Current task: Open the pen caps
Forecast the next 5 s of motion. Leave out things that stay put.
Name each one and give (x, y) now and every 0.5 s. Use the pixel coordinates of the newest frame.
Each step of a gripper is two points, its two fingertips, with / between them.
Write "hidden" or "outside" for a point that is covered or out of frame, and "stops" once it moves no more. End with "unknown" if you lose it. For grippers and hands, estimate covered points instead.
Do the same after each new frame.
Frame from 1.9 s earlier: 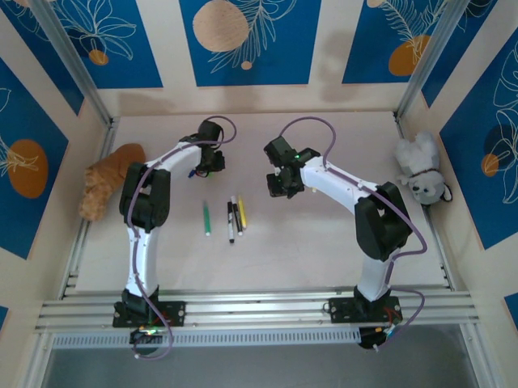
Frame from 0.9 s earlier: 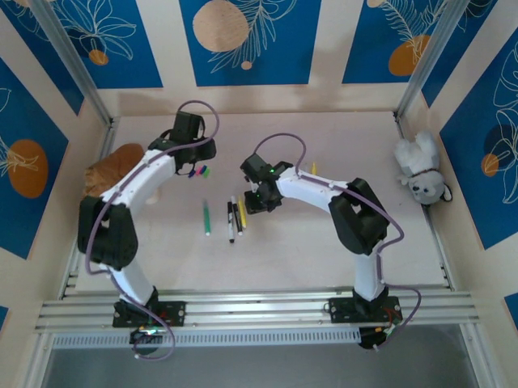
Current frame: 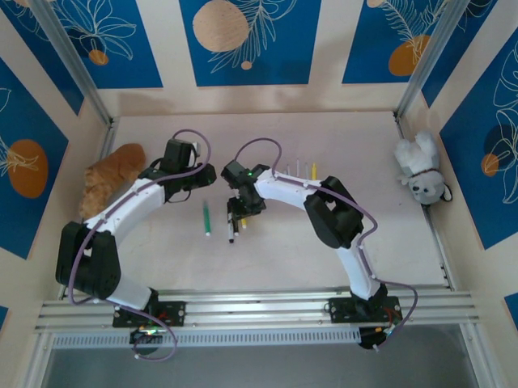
yellow pen: (242, 213) (247, 215) (251, 215) (250, 204) (248, 202) (246, 203) (246, 202) (246, 202) (247, 202) (249, 211) (263, 222)
robot's left gripper: (204, 176)/(212, 174) (206, 176)/(214, 174) (215, 179)/(220, 177) (234, 184)/(242, 182) (238, 183)/(246, 181) (241, 182)/(249, 180) (246, 180)/(246, 180) (247, 179)/(247, 179) (247, 179)/(248, 179) (247, 180)/(248, 179) (231, 167)/(232, 167)
robot's right gripper: (239, 217)/(248, 214) (245, 215)/(247, 214) (256, 218)/(258, 218) (250, 207)/(252, 206) (251, 209)/(253, 208) (246, 208)/(248, 207) (246, 206)/(248, 206) (243, 206)/(249, 205) (243, 207)/(249, 206) (246, 210)/(248, 210) (259, 246)/(261, 245)

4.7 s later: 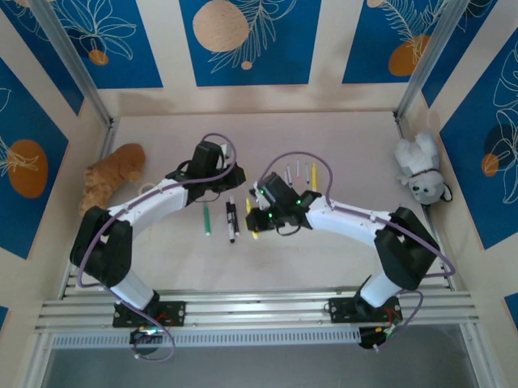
yellow pen: (251, 217) (271, 226) (298, 193) (318, 178) (326, 179) (325, 179) (325, 179) (325, 179) (325, 179) hidden (325, 179)
robot's left gripper: (243, 177)/(244, 177) (231, 168)/(232, 167) (229, 171)/(230, 171) (228, 174)/(229, 174) (229, 178)/(229, 178) (231, 171)/(232, 171) (226, 163)/(226, 163) (220, 170)/(220, 170) (217, 171)/(222, 171) (216, 169)/(223, 169) (208, 153)/(221, 151)
robot's right gripper: (249, 224)/(251, 224) (269, 235)/(271, 234) (288, 201)/(291, 201) (319, 178)/(322, 179) (324, 182)/(329, 182) (323, 183)/(331, 183) (308, 166)/(317, 166) (306, 172)/(314, 172) (305, 177)/(313, 177) (302, 185)/(310, 184) (268, 206)/(279, 204)

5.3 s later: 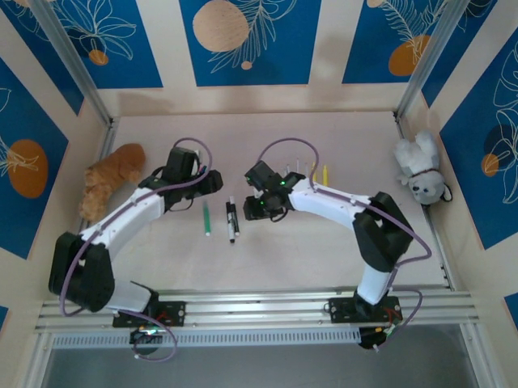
black pen: (235, 218) (235, 218) (235, 218) (236, 218) (237, 218) (244, 222) (244, 216) (241, 208) stops
translucent pen cap: (232, 200) hidden hidden hidden hidden (241, 206) (239, 198) (236, 190) hidden hidden hidden
robot's left gripper: (203, 185)/(218, 180) (205, 188)/(220, 183) (209, 187)/(223, 183) (206, 194)/(220, 189) (205, 197)/(219, 192) (208, 195)/(221, 190) (220, 194)/(231, 188) (230, 191)/(241, 186) (238, 188)/(238, 188) stops
robot's right gripper: (250, 214)/(259, 213) (234, 217)/(242, 215) (233, 220)/(242, 218) (232, 222)/(240, 220) (235, 223)/(242, 221) (240, 222)/(241, 222) (244, 214)/(245, 214) (241, 216)/(242, 215) stops

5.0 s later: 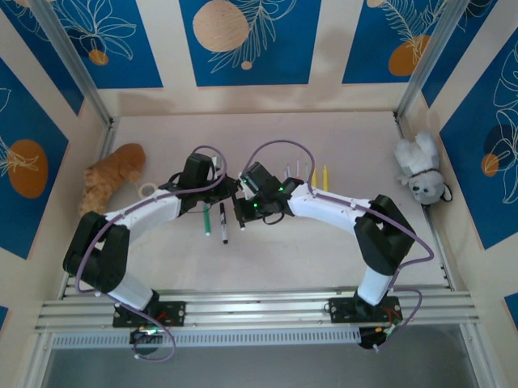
black pen: (237, 209) (241, 248) (254, 249) (268, 198) (269, 175) (275, 179) (282, 182) stops
robot's left gripper: (236, 189)/(238, 188) (231, 195)/(232, 195) (221, 159)/(222, 158) (220, 170)/(221, 170) (221, 175)/(222, 174) (222, 177)/(224, 176) (225, 176)/(227, 176) (232, 174)/(234, 174) (229, 175)/(233, 175) (227, 172)/(234, 172) (213, 161)/(221, 160)
robot's right gripper: (238, 215)/(240, 215) (236, 235)/(238, 234) (256, 257)/(257, 256) (267, 196)/(269, 196) (268, 175)/(269, 175) (277, 184)/(279, 184) (279, 185)/(286, 185) (274, 167)/(283, 168) (276, 175)/(285, 175) (275, 176)/(285, 176) (246, 202)/(261, 199)

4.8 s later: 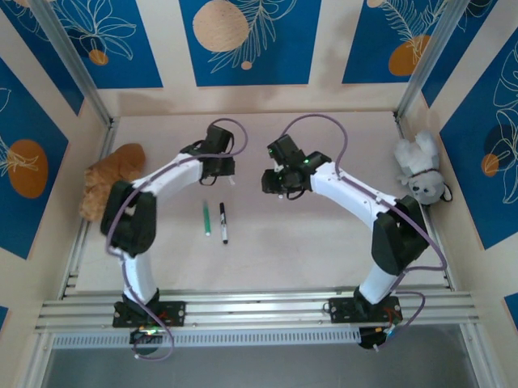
white and black marker: (223, 225) (223, 225) (223, 225) (223, 224) (223, 224) (225, 222) (231, 218) (235, 215) (235, 212) (236, 210) (237, 227)
black marker cap: (222, 209) hidden hidden hidden hidden hidden hidden (228, 196) stops
robot's left gripper: (221, 167)/(228, 167) (207, 183)/(216, 181) (199, 190)/(207, 187) (189, 197)/(196, 193) (190, 199)/(197, 195) (192, 199)/(199, 194) (209, 196)/(217, 191) (226, 193)/(234, 189) (233, 186)/(235, 185) stops
robot's right gripper: (267, 186)/(278, 186) (229, 217)/(244, 213) (221, 227)/(234, 222) (217, 234)/(228, 230) (222, 232)/(229, 230) (230, 231)/(231, 231) (238, 222)/(239, 221) (238, 221)/(238, 221) (238, 217)/(239, 217) (232, 216)/(239, 214) (233, 218)/(235, 218)

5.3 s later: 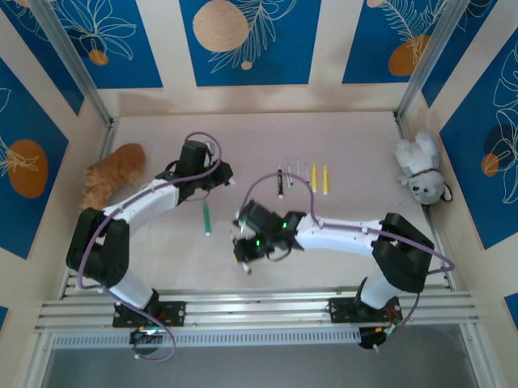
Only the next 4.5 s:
white and black marker: (240, 251) (270, 226) (324, 175) (334, 179) (333, 181) stops
robot's left gripper: (229, 174)/(231, 173) (227, 170)/(229, 169) (226, 173)/(228, 172) (228, 179)/(230, 178) (228, 181)/(230, 180) (231, 169)/(234, 169) (228, 176)/(231, 175) (226, 177)/(229, 176) (224, 177)/(231, 176) (214, 160)/(224, 158)
robot's right gripper: (238, 255)/(240, 254) (267, 230)/(269, 230) (322, 177)/(325, 178) (334, 182)/(337, 182) (332, 183)/(338, 183) (332, 187)/(339, 187) (315, 178)/(322, 178) (310, 177)/(318, 176) (303, 179)/(311, 178) (270, 197)/(282, 195)

